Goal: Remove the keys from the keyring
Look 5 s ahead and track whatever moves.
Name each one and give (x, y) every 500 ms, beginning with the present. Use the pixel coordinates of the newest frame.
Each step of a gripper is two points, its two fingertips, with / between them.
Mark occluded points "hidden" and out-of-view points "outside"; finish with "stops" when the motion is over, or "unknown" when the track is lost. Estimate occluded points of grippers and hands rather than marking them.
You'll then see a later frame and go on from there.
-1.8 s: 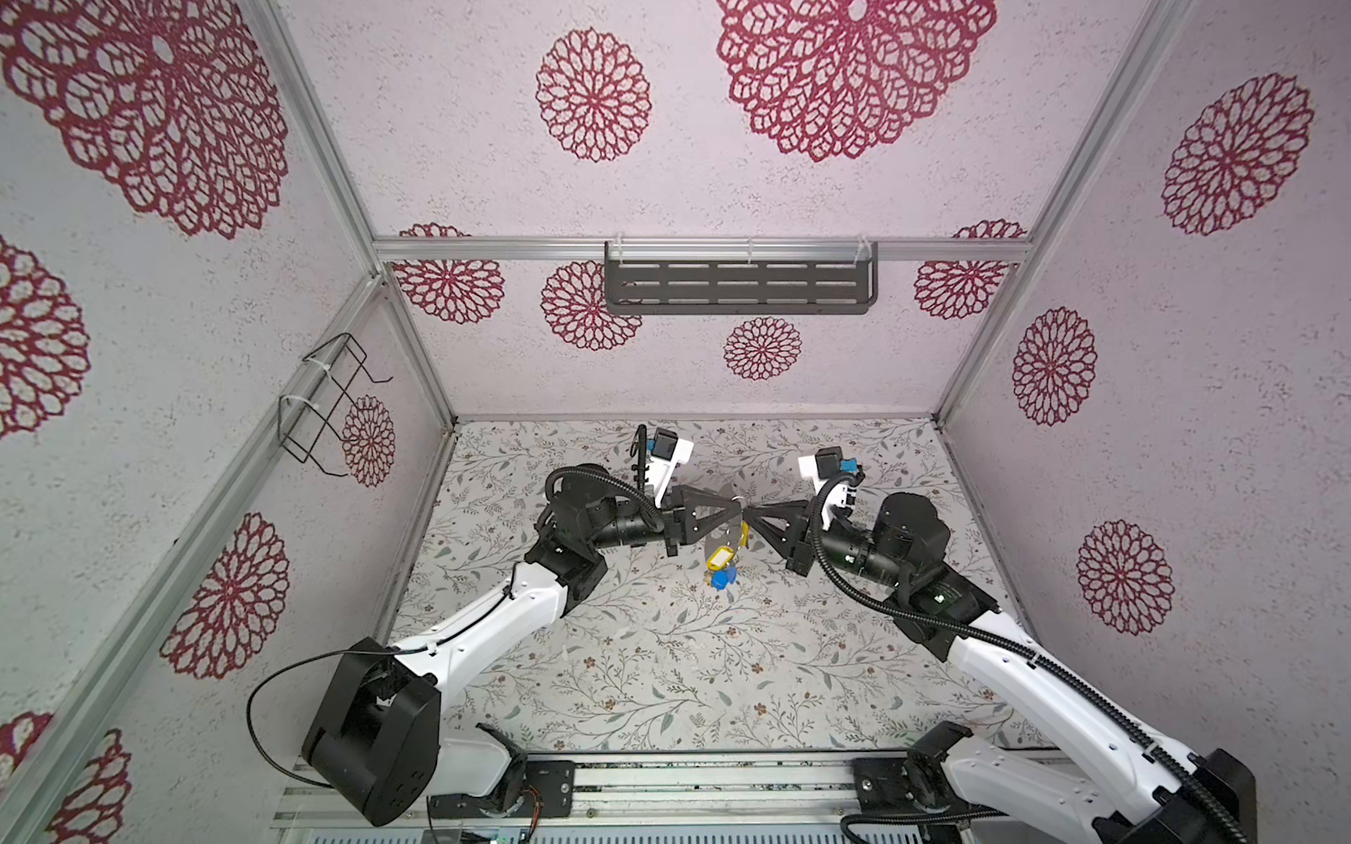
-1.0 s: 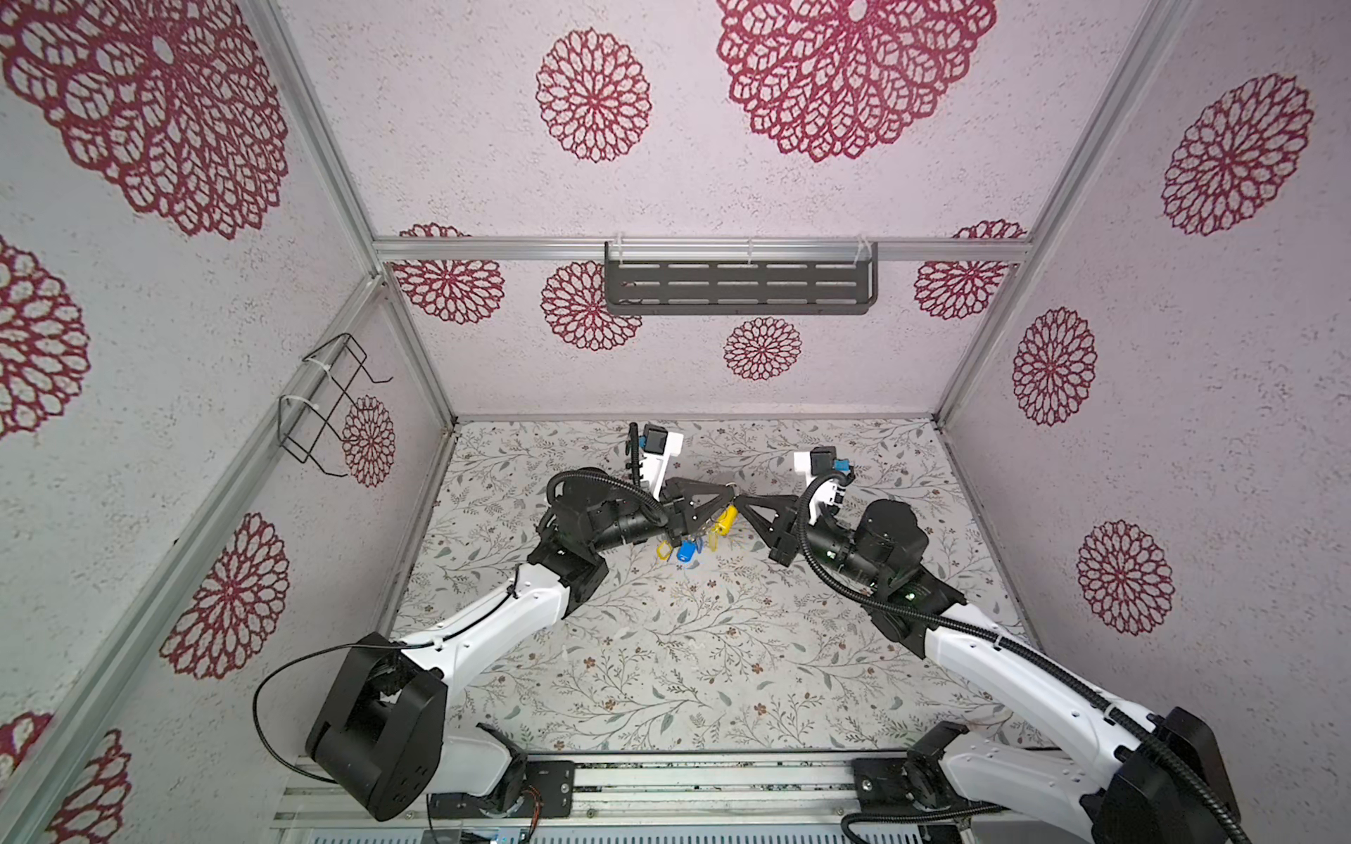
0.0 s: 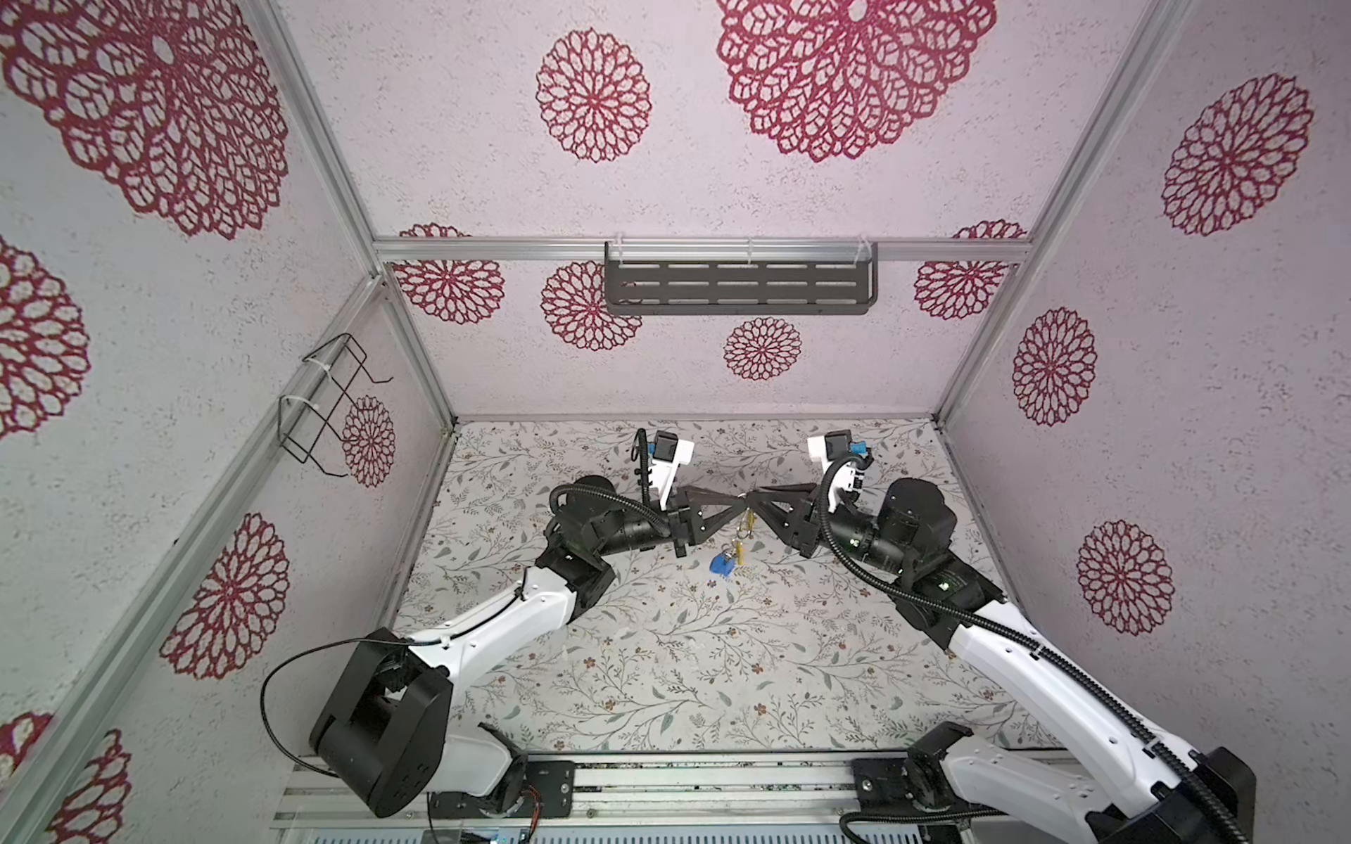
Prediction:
large metal keyring with blue-tagged keys: (735, 534) (735, 549) (745, 546) (740, 555) (738, 568) (737, 580) (738, 573) (738, 553) (744, 551) (746, 543) (747, 536)
yellow-tagged key: (749, 521) (754, 551) (749, 551) (746, 540) (747, 557) (744, 568) (741, 579) (742, 556) (732, 567) (735, 559) (737, 547)
robot's left gripper: (744, 504)/(745, 504) (746, 500)/(746, 501) (746, 500)/(747, 501) (713, 508)/(724, 524) (723, 523)/(730, 540) (735, 533)/(740, 547) (737, 532)/(743, 551) (738, 542)/(738, 543) stops
robot's right gripper: (748, 497)/(754, 492) (748, 500)/(750, 497) (751, 499)/(751, 498) (756, 511)/(757, 510) (748, 538)/(748, 537) (745, 546)/(745, 546) (741, 538)/(742, 538) (740, 538)/(740, 537) (761, 531)/(771, 519) (749, 543)/(756, 534) (742, 542)/(748, 534)

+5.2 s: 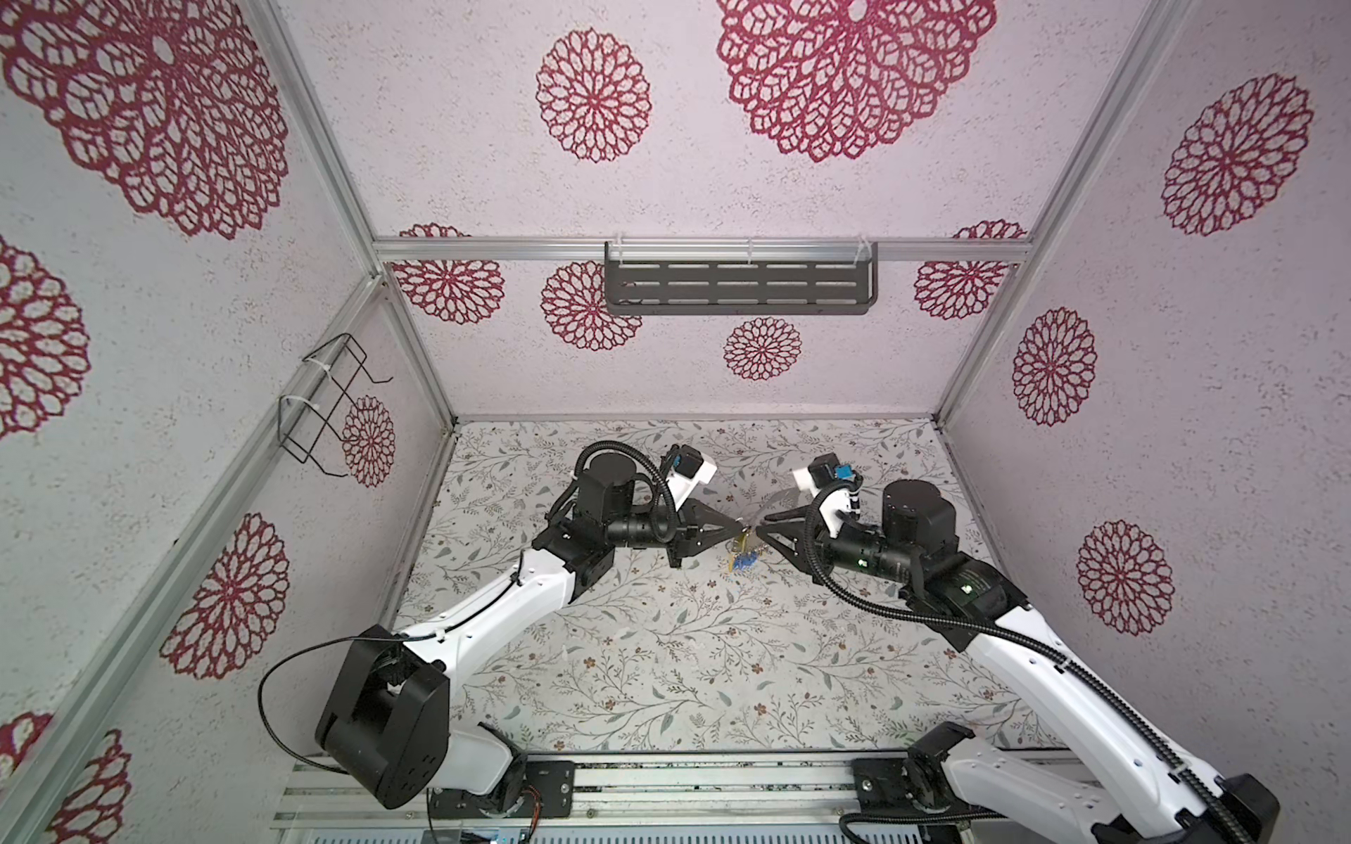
large metal keyring with blue-tagged keys: (760, 523) (760, 514) (761, 507) (759, 503) (756, 501) (757, 500) (759, 498) (752, 500) (741, 504) stops
yellow-tagged key: (745, 542) (745, 541) (746, 537) (743, 529) (737, 523) stops
robot's left gripper: (740, 528)/(740, 529) (739, 523)/(739, 524) (739, 518)/(739, 519) (737, 507)/(737, 507) (739, 498)/(740, 498) (739, 495)/(740, 495) (740, 497)/(741, 497) (740, 497)/(741, 497) (739, 494)/(739, 494) stops
robot's right gripper: (758, 530)/(765, 521) (743, 529)/(750, 522) (753, 523)/(754, 523) (746, 517)/(747, 516) (747, 512)/(747, 511) (747, 533)/(757, 526) (746, 514)/(756, 508) (745, 506)/(755, 497) (747, 495)/(747, 494) (746, 493)/(747, 493) (743, 503)/(749, 498)

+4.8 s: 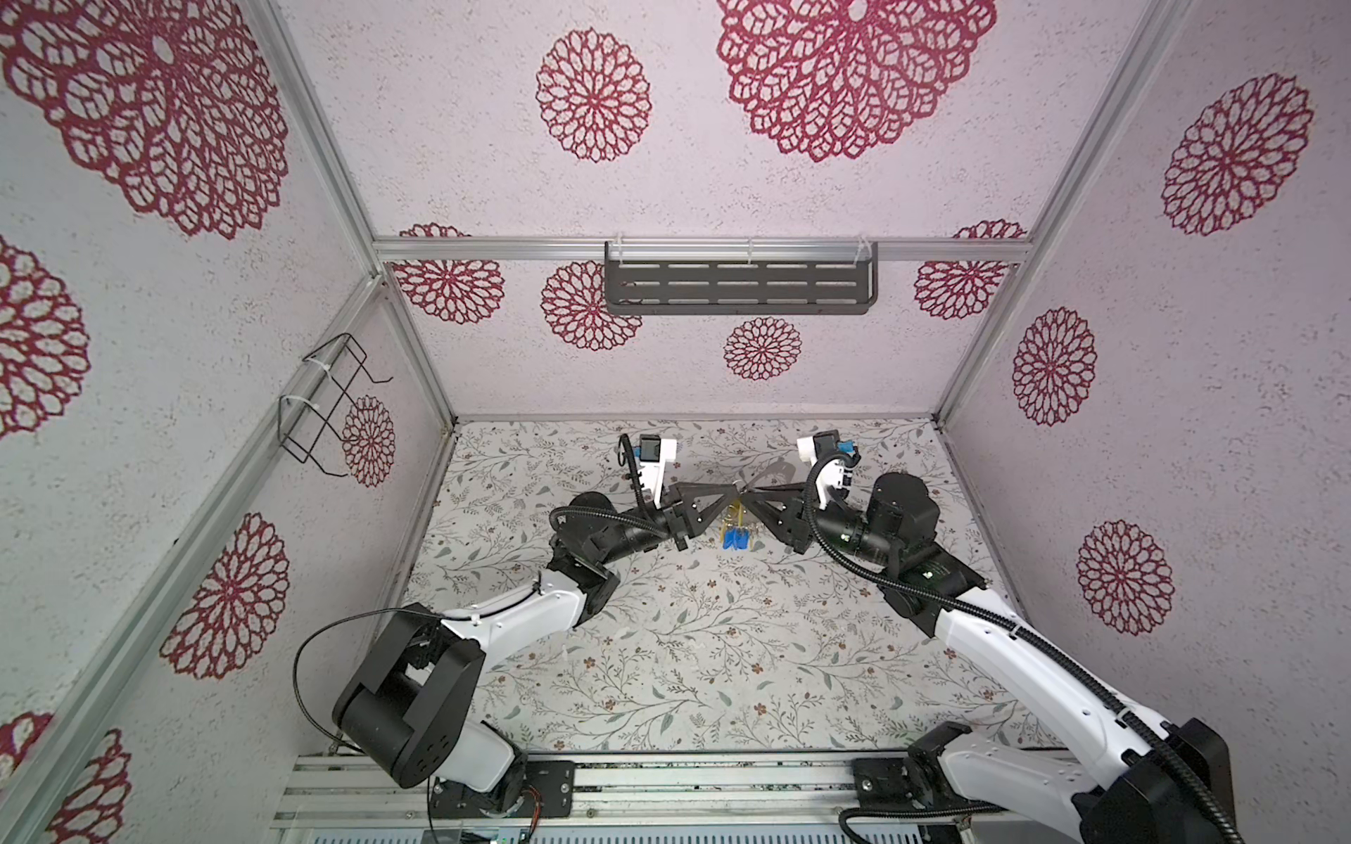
large metal keyring with blue-tagged keys: (739, 502) (739, 502) (735, 504) (740, 519) (745, 534) (740, 542) (741, 563) (739, 565) (733, 563) (738, 552) (749, 557)
yellow-tagged key: (735, 513) (737, 513) (733, 513) (739, 518) (745, 523) (742, 528) (743, 538) (746, 533) (745, 534) (749, 532) (758, 538)
robot's left gripper: (733, 489)/(733, 489) (731, 488)/(732, 489) (731, 489)/(731, 489) (709, 490)/(714, 496) (702, 494)/(712, 510) (715, 498)/(724, 520) (732, 512)/(739, 534) (732, 510)/(739, 533) (731, 508)/(738, 534) (737, 512)/(740, 527) (739, 519)/(739, 520)

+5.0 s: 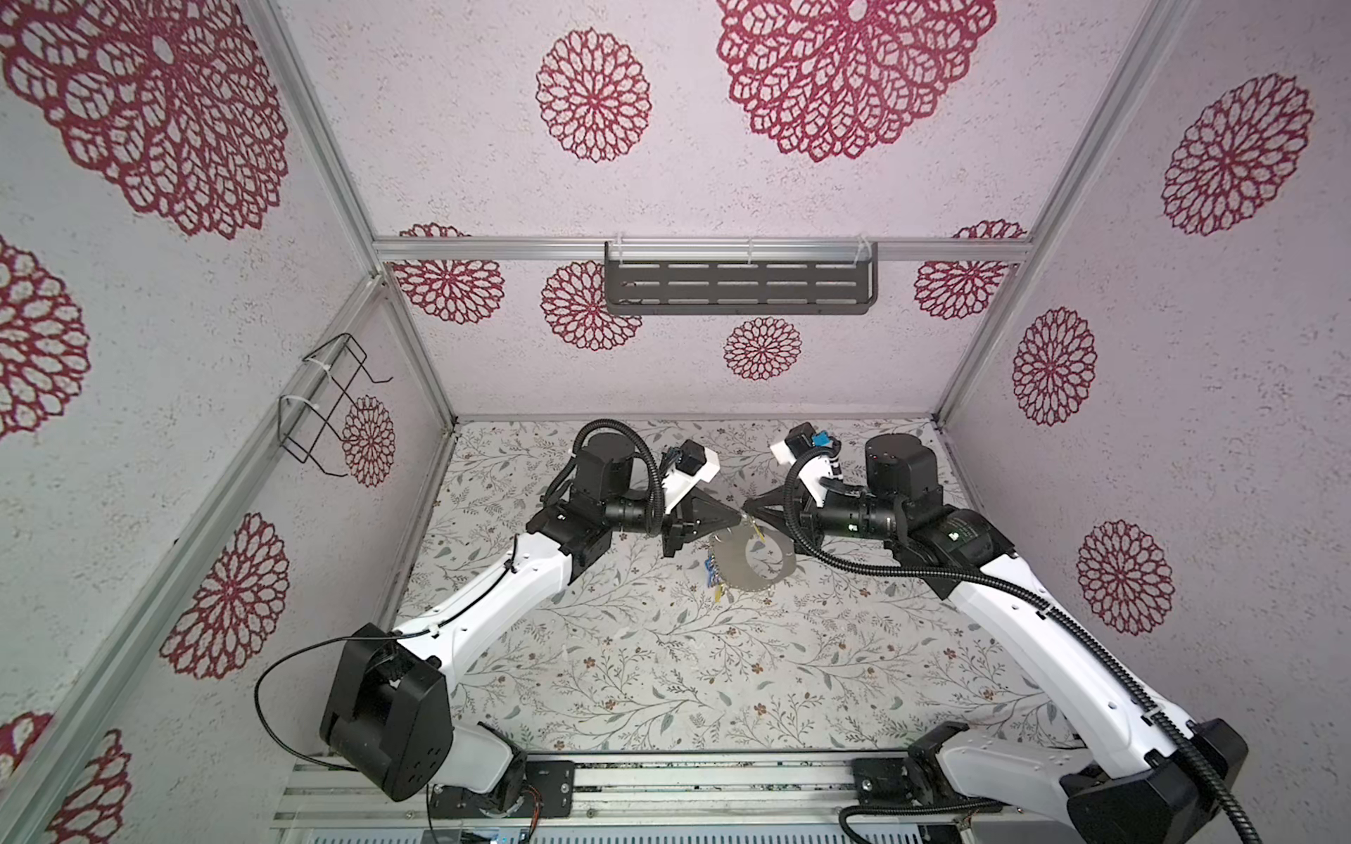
large metal keyring with blue-tagged keys: (749, 557) (745, 561) (737, 511) (720, 502) (699, 540) stops
yellow-tagged key: (758, 538) (756, 542) (739, 540) (754, 523) hidden hidden hidden (836, 559) hidden hidden hidden
robot's left gripper: (739, 519)/(739, 520) (737, 520)/(737, 521) (725, 490)/(726, 491) (708, 481)/(708, 482) (692, 516)/(693, 516) (726, 473)/(727, 473) (677, 519)/(682, 518) (578, 533)/(629, 523) (535, 568)/(591, 563) stops
robot's right gripper: (746, 506)/(747, 506) (756, 519)/(756, 518) (745, 536)/(745, 535) (762, 511)/(763, 511) (829, 561)/(830, 561) (844, 541)/(845, 541) (849, 541)/(850, 541) (845, 545)/(846, 545) (819, 545)/(820, 545) (791, 549)/(805, 550) (811, 503)/(856, 509)

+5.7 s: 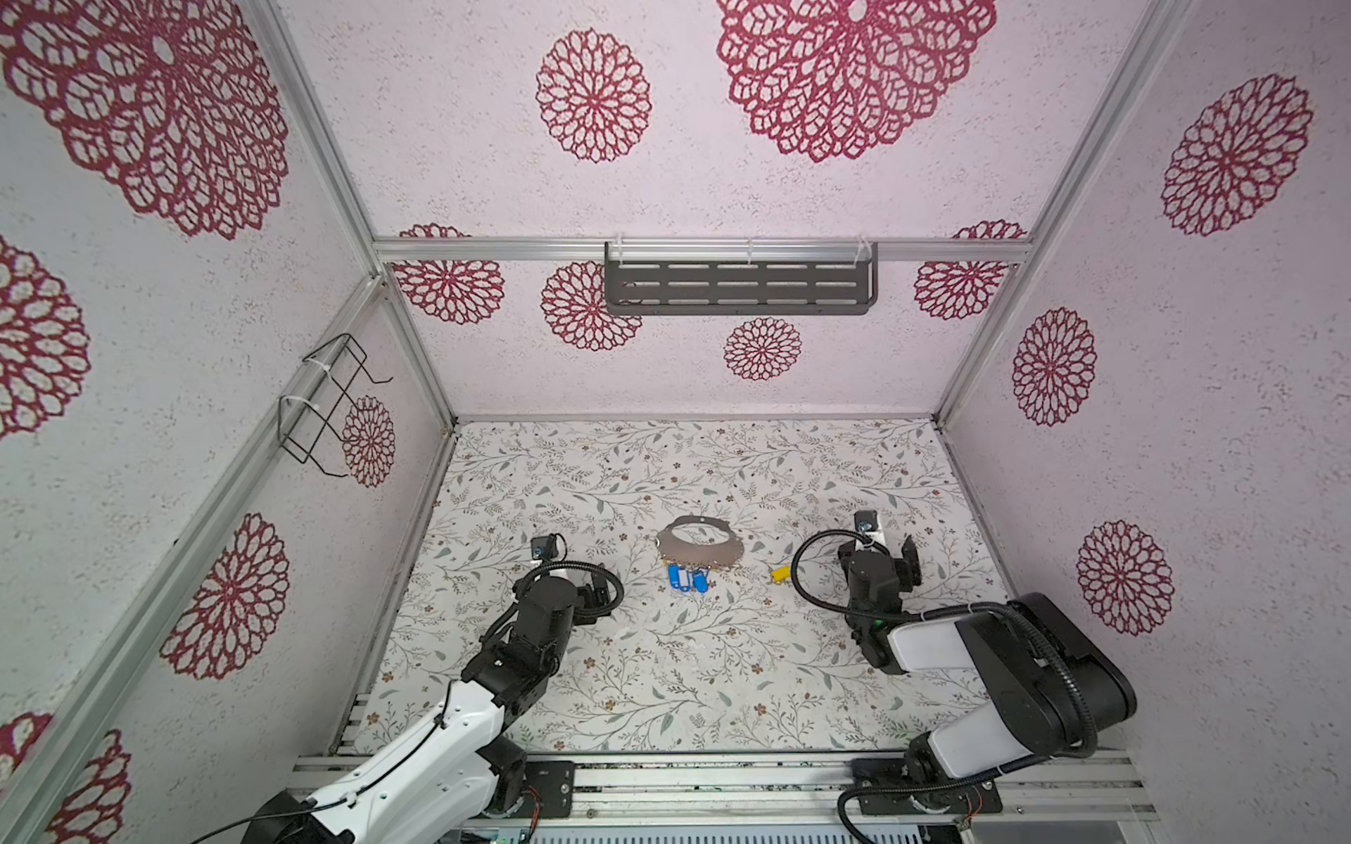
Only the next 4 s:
robot's left gripper: (548, 573)/(601, 568) (543, 570)/(597, 563) (542, 571)/(596, 565) (519, 563)/(575, 552) (464, 562)/(520, 547) (464, 547)/(517, 533) (458, 520)/(509, 505) stops
robot's right gripper: (865, 539)/(910, 539) (891, 521)/(946, 531) (877, 540)/(932, 549) stops

